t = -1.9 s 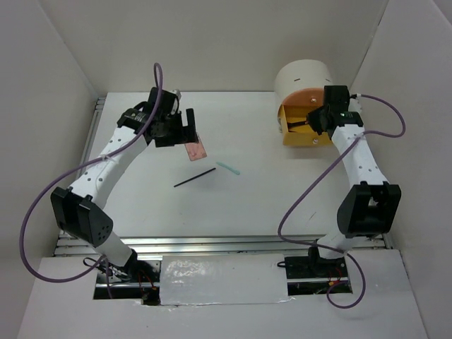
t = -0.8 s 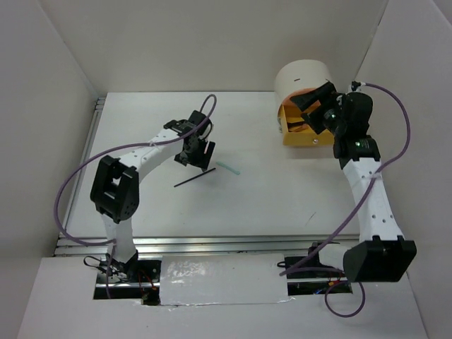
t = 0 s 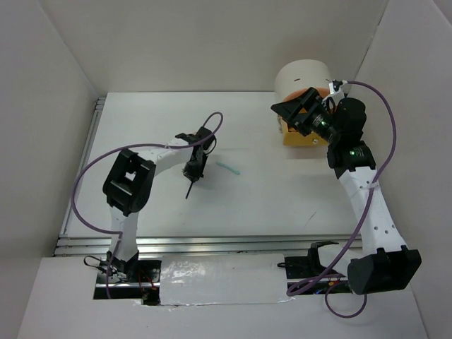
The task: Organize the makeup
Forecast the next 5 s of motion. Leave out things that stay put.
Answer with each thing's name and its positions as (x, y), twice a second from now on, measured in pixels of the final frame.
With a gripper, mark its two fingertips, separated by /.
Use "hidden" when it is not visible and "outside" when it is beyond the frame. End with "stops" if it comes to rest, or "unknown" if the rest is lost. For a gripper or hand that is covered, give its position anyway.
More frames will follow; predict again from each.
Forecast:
thin black makeup brush: (196, 179) (200, 184) (222, 157) (239, 142) (239, 141) (240, 139) (292, 126) (309, 121) (309, 121) (309, 121) (307, 117)
robot's left gripper: (192, 180)/(194, 181) (200, 184)/(200, 184) (228, 153)/(228, 153) (239, 144)/(239, 144) (239, 145)/(239, 145) (231, 148)/(243, 143) (199, 149)/(219, 141) (191, 156)/(213, 149) (190, 160)/(211, 154) (188, 166)/(210, 161) (188, 165)/(209, 161)
robot's right gripper: (273, 106)/(283, 116) (267, 113)/(275, 121) (240, 135)/(247, 139) (238, 131)/(246, 134) (238, 129)/(241, 130) (239, 129)/(240, 129) (316, 121)/(316, 122) (330, 117)/(331, 120) (327, 109)/(329, 118) (318, 153)/(318, 153) (313, 141)/(313, 141)

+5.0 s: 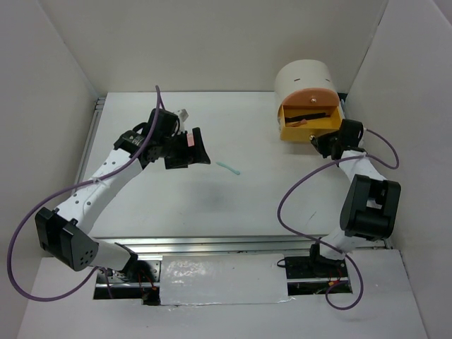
thin black makeup brush: (307, 117) (306, 113) (306, 108) hidden hidden hidden hidden hidden hidden hidden hidden
round cream organizer with colored drawers: (307, 100) (306, 97) (306, 93) (305, 91) stops
robot's left gripper: (188, 165)/(209, 161) (188, 166)/(210, 162) (189, 169)/(210, 164) (190, 167)/(211, 164) (190, 168)/(212, 164) (191, 169)/(212, 164) (190, 169)/(212, 165) (189, 173)/(211, 169) (186, 176)/(208, 171) stops
robot's right gripper: (313, 141)/(313, 141) (311, 137)/(311, 137) (311, 129)/(311, 129) (309, 120)/(309, 120) (309, 114)/(309, 114) (304, 124)/(304, 126) (307, 109)/(307, 110) (302, 124)/(302, 128) (298, 122)/(299, 130) (298, 118)/(298, 126) (297, 117)/(297, 121)

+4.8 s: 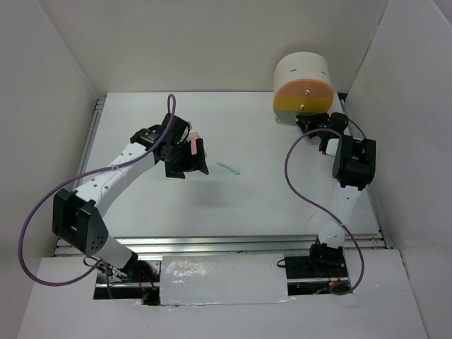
teal eyebrow razor: (228, 168) (228, 168) (228, 168) (228, 168) (228, 168) (228, 168) (228, 168) (228, 168) (228, 169) (222, 171) (275, 125)
round cream organizer with colored drawers: (303, 88) (303, 89) (303, 93) (302, 97) stops
robot's left gripper: (185, 177)/(207, 172) (187, 174)/(209, 170) (186, 178)/(208, 173) (181, 182)/(203, 178) (178, 187)/(200, 182) (171, 190)/(194, 182) (157, 193)/(180, 184) stops
robot's right gripper: (297, 117)/(297, 122) (297, 118)/(297, 122) (299, 126)/(299, 129) (300, 136)/(300, 140) (302, 135)/(302, 145) (253, 121)/(263, 132) (231, 162)/(247, 159) (220, 173)/(234, 165) (227, 169)/(227, 169) (221, 170)/(221, 170) (285, 107)/(285, 107)

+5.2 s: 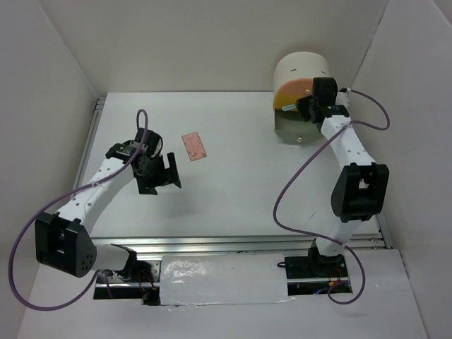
teal eyebrow razor: (297, 106) (295, 127) stops
pink makeup palette: (194, 146) (194, 146) (194, 146) (194, 146) (194, 147) (194, 148) (193, 149) (192, 155) (194, 159) (204, 159) (213, 159)
robot's left gripper: (157, 192)/(179, 185) (157, 189)/(179, 182) (170, 158)/(191, 150) (179, 143)/(195, 138) (182, 148)/(194, 144) (187, 146)/(188, 145) (187, 146)/(188, 146) (186, 152)/(186, 151) (188, 155)/(189, 155) (197, 155)/(198, 155) (210, 157)/(210, 157)
robot's right gripper: (298, 106)/(298, 106) (307, 108)/(309, 122) (288, 100)/(296, 119) (262, 137)/(273, 152) (260, 142)/(272, 156) (259, 143)/(271, 157) (257, 146)/(270, 159) (257, 146)/(269, 159) (255, 148)/(267, 161) (244, 155)/(255, 167) (226, 159)/(234, 166)

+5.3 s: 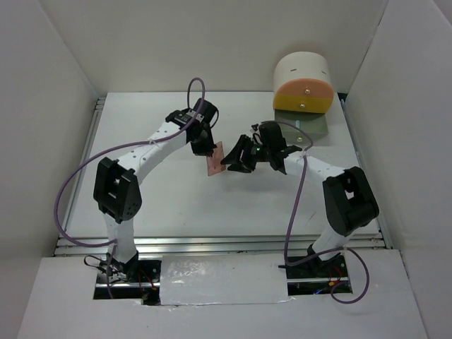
pink makeup palette: (215, 159) (214, 158) (227, 149) (290, 121) (307, 118) (306, 121) (305, 122) (304, 122) (303, 123) (301, 126) (299, 127)
robot's left gripper: (210, 155)/(210, 155) (205, 155)/(213, 153) (189, 137)/(212, 130) (157, 160)/(182, 152) (155, 163)/(180, 155) (152, 166)/(177, 157) (151, 175)/(175, 167) (150, 179)/(175, 172) (150, 179)/(175, 172) (150, 184)/(174, 177) (150, 183)/(175, 176)
robot's right gripper: (221, 163)/(228, 168) (216, 166)/(216, 166) (222, 158)/(222, 158) (295, 122)/(295, 122) (302, 123)/(302, 123) (297, 124)/(297, 125) (294, 110)/(294, 124) (302, 151)/(302, 151) (305, 123)/(305, 123) (300, 126)/(300, 127) (316, 116)/(317, 120)

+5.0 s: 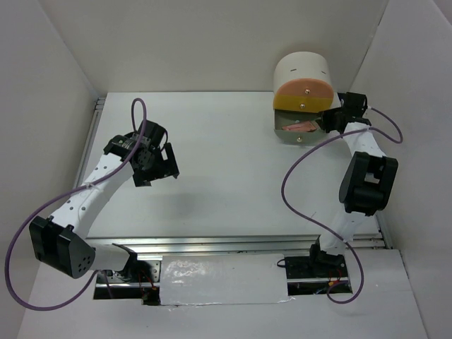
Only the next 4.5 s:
round cream organizer with colored drawers: (302, 97) (302, 97) (302, 95) (302, 93) (302, 90) (303, 87) stops
robot's left gripper: (150, 183)/(175, 176) (151, 187)/(175, 179) (152, 189)/(176, 181) (153, 189)/(176, 181) (153, 188)/(177, 180) (156, 185)/(179, 178) (161, 179)/(184, 172) (158, 160)/(182, 153) (140, 137)/(166, 130) (121, 161)/(148, 151)
robot's right gripper: (316, 116)/(317, 120) (308, 146)/(308, 146) (305, 136)/(305, 136) (309, 130)/(309, 130) (311, 125)/(311, 125) (314, 120)/(314, 120) (312, 123)/(312, 123) (319, 117)/(319, 121) (313, 100)/(329, 114) (324, 161)/(351, 165)

